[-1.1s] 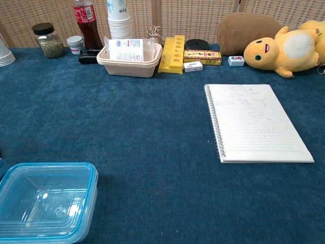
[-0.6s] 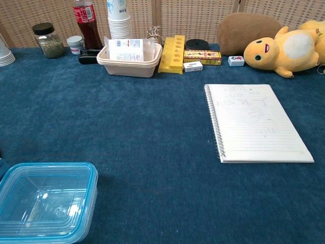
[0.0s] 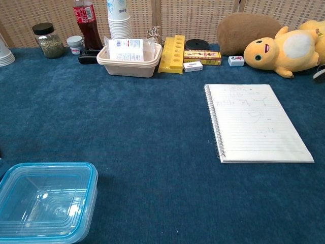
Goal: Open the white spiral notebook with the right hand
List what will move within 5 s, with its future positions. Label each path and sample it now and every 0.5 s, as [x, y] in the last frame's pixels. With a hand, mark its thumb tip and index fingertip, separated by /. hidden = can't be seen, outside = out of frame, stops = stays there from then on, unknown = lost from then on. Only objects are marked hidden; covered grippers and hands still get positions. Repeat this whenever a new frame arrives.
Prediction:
white spiral notebook: [253, 125] [253, 125] [253, 125] [253, 125] [253, 125] [252, 124] [246, 121] [234, 115] [223, 106] [215, 97] [209, 93]
right robot hand: outside [300, 157]/[272, 100] [301, 162]/[273, 108] [308, 164]/[282, 109] [313, 164]/[288, 110] [311, 164]/[286, 109] [302, 158]/[280, 101] [286, 145]/[274, 87] [268, 127]/[269, 67] [236, 106]/[245, 45] [191, 88]/[199, 24]

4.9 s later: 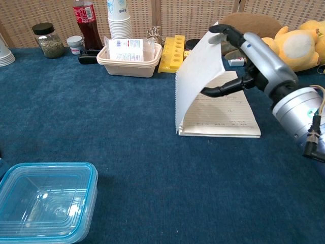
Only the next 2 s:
white spiral notebook: [211, 93] [199, 94] [179, 96] stops
right robot hand: [201, 91]/[209, 29] [153, 75]/[161, 4] [138, 72]/[142, 0] [209, 90]/[205, 17] [260, 103]/[249, 27]

